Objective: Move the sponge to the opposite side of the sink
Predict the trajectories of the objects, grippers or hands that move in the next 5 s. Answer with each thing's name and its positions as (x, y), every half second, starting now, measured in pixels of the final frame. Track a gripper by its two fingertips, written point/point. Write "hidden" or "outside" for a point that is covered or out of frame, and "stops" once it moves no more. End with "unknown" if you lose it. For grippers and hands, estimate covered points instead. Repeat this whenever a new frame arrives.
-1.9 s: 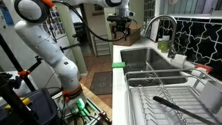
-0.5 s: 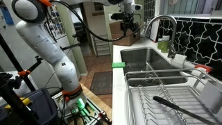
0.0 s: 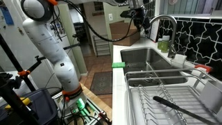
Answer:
gripper: (147, 34)/(140, 32) (148, 33)/(141, 32) (159, 39)/(155, 35) (168, 45)/(168, 39) (169, 45)/(170, 39) (172, 51)/(177, 44) (174, 55)/(181, 48) (176, 58)/(181, 51) (177, 59)/(182, 54) (179, 60)/(182, 56) (182, 57)/(182, 57)

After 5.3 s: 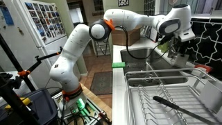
white sponge: (181, 60) (181, 52) (168, 47) (155, 46) (143, 48) (133, 55) (121, 64) (117, 69) (117, 71) (118, 73) (117, 74)
gripper: (183, 56)/(183, 56) (183, 48)/(184, 47) (172, 42)/(172, 42) (150, 43)/(151, 43) (148, 44)/(148, 44) (136, 52)/(136, 52) (124, 63)/(125, 63) (121, 68)/(121, 68) (121, 69)/(122, 69) (122, 71)/(122, 71) (121, 72)/(123, 73)

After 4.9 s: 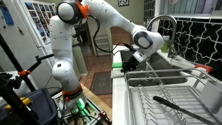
green sponge: (118, 65) (118, 65) (118, 65) (118, 65) (118, 65) (118, 65) (119, 65) (121, 64) (125, 62) (129, 59) (135, 58)
gripper: (121, 72)/(122, 72) (122, 71)/(129, 73) (124, 65)/(133, 67) (123, 64)/(130, 67) (123, 65)/(129, 68) (122, 65)/(128, 68) (123, 67)/(125, 68) (124, 67)/(124, 67) (126, 64)/(127, 64) (133, 56)/(134, 56) (133, 54)/(134, 54)

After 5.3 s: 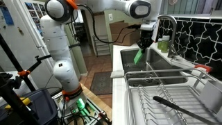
green sponge: (139, 56) (153, 55) (160, 54) (166, 53) (173, 52) (175, 52) (177, 52) (180, 54) (182, 56) (185, 59) (185, 62)
gripper: (142, 53)/(143, 53) (159, 51)/(160, 51) (163, 51)/(163, 50) (172, 48)/(173, 47) (178, 47)/(179, 46) (179, 46)/(180, 46) (183, 46)/(183, 46) (186, 48)/(186, 48) (187, 51)/(187, 51) (188, 54)/(189, 53) (188, 53)/(190, 47)

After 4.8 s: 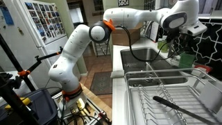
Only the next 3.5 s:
green sponge: (187, 60) (183, 64) stops
gripper: (188, 54)/(190, 49) (184, 53)/(188, 45) (179, 47)/(181, 40) (175, 41)/(172, 38) (160, 37)/(157, 35) (154, 36)/(151, 34) (155, 35)/(151, 33) (160, 30)/(155, 29)

